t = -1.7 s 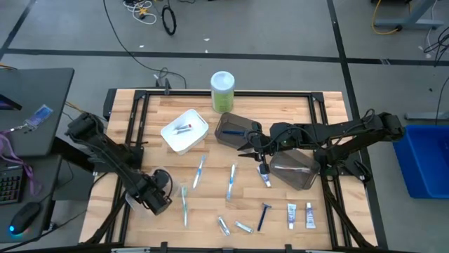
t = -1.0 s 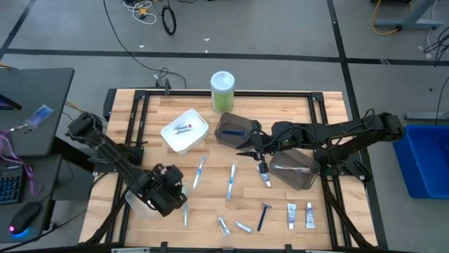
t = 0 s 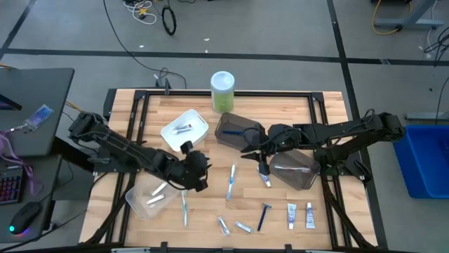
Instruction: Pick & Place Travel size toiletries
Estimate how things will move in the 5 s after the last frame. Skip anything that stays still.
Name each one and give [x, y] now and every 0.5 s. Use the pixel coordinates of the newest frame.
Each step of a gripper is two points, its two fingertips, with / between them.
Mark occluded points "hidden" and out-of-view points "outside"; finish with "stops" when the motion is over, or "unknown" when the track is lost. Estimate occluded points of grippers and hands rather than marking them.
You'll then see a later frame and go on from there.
robot's left gripper: [210, 159]/[212, 164] [219, 149]/[220, 154] [226, 139]/[227, 145] [226, 132]/[227, 137] stops
robot's right gripper: [242, 157]/[241, 152] [253, 173]/[254, 168] [279, 212]/[285, 208] [302, 220]/[312, 218] [309, 218]/[320, 217] [301, 212]/[310, 210] [301, 218]/[308, 214] [301, 220]/[305, 215] [310, 239]/[309, 231] [312, 234]/[308, 225] [311, 235]/[307, 226]

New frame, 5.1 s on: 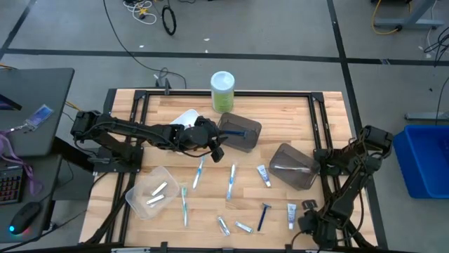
lavender toothpaste tube: hidden hidden hidden hidden hidden [250, 143] [246, 142] hidden [241, 139] stops
white and blue toothpaste tube: [291, 216] [287, 215] [284, 213] [280, 212] stops
robot's left gripper: [225, 133]/[228, 137] [225, 133]/[228, 137] [225, 133]/[228, 137] [226, 133]/[228, 138] [231, 136]/[233, 140] [236, 141]/[239, 146] [238, 136]/[242, 141] [240, 136]/[243, 140] [241, 135]/[245, 142] [238, 132]/[242, 139] [237, 130]/[242, 138]
robot's right gripper: [311, 235]/[308, 226] [310, 233]/[307, 226] [304, 229]/[303, 225] [276, 204]/[276, 200] [251, 152]/[253, 148] [246, 144]/[247, 140] [241, 142]/[243, 138] stops

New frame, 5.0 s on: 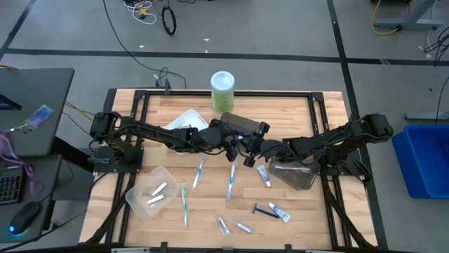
lavender toothpaste tube: [239, 138] [239, 138] [239, 138] [239, 138] hidden hidden hidden hidden hidden hidden [195, 132]
robot's left gripper: [237, 130]/[242, 138] [236, 130]/[241, 137] [239, 132]/[244, 140] [241, 135]/[243, 138] [241, 136]/[242, 138] [233, 135]/[234, 137] [191, 116]/[194, 117] [185, 124]/[189, 124] [186, 124]/[191, 125] [214, 139]/[216, 142] [214, 150]/[215, 153]

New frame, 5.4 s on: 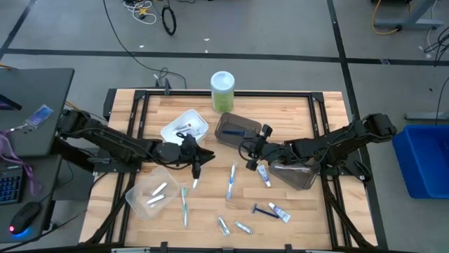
robot's left gripper: [214, 154]/[215, 157] [214, 152]/[215, 156] [213, 149]/[215, 153] [213, 149]/[215, 152] [213, 145]/[214, 148] stops
robot's right gripper: [241, 144]/[243, 139] [238, 146]/[240, 140] [237, 153]/[239, 145] [235, 163]/[236, 153] [231, 186]/[228, 174] [235, 189]/[229, 178] [233, 184]/[232, 182] [245, 175]/[245, 173] [287, 158]/[288, 156] [292, 165]/[293, 162] [276, 167]/[279, 160]

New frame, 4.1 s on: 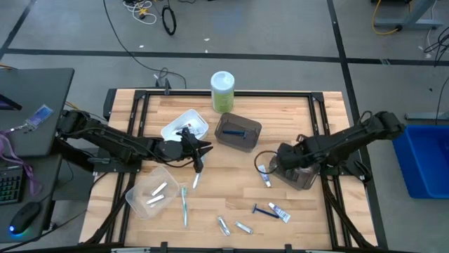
robot's left gripper: [211, 144]/[213, 147] [211, 144]/[213, 147] [212, 145]/[213, 148] [214, 151]/[216, 156] [215, 149]/[217, 157] [215, 158]/[216, 165] [232, 171]/[232, 180] [234, 183]/[234, 191] [230, 208]/[226, 216] [224, 222]/[219, 230] [221, 221]/[218, 228]
robot's right gripper: [290, 160]/[291, 158] [291, 166]/[292, 161] [266, 165]/[268, 157] [244, 162]/[245, 153] [245, 158]/[246, 150] [245, 162]/[245, 152] [246, 163]/[246, 153] [257, 165]/[257, 157] [254, 166]/[254, 158] [254, 175]/[254, 167] [257, 184]/[256, 176]

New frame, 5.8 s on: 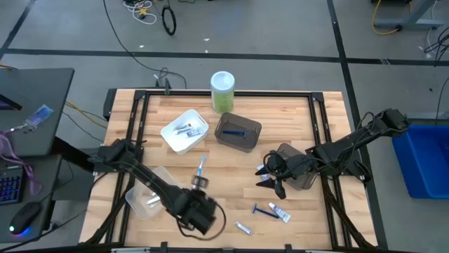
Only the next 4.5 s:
robot's left gripper: [203, 199]/[202, 202] [174, 177]/[174, 181] [163, 181]/[164, 185] [155, 184]/[158, 188] [160, 187]/[162, 193] [189, 176]/[190, 181] [208, 165]/[208, 171] [214, 152]/[214, 158] stops
robot's right gripper: [257, 185]/[256, 175] [257, 185]/[256, 175] [257, 185]/[256, 174] [257, 185]/[256, 175] [257, 185]/[256, 175] [257, 185]/[256, 175] [251, 173]/[249, 160] [249, 171]/[248, 155] [252, 182]/[250, 166] [256, 195]/[256, 182]

